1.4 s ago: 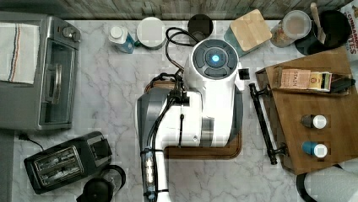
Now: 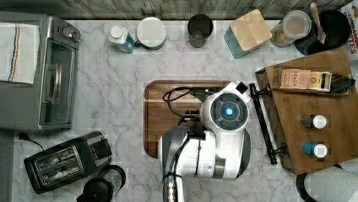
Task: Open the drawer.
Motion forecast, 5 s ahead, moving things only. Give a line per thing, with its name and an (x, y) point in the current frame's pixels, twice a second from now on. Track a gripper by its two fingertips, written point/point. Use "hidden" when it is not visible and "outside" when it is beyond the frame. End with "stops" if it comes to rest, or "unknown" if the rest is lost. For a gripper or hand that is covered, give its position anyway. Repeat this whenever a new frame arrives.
wooden drawer with black handle: (309, 110) (309, 110) (309, 110) (309, 110) (309, 110) (309, 110) (307, 110) (301, 112) (284, 117) (267, 122) (257, 124)
robot gripper: (206, 117)/(229, 113) (230, 123)/(253, 117) (252, 130)/(274, 123) (255, 130)/(276, 123) (255, 129)/(275, 122) (258, 127)/(269, 123) (258, 127)/(265, 124) (252, 129)/(258, 127) (234, 134)/(241, 132) (216, 139)/(223, 137) (205, 141)/(212, 139)

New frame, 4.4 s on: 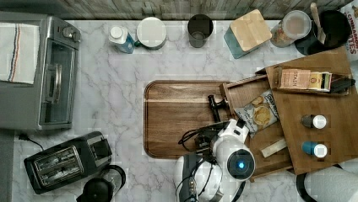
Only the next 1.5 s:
wooden drawer with black handle: (269, 122) (259, 124) stops
robot gripper: (218, 138)/(225, 136) (207, 141)/(214, 138) stops

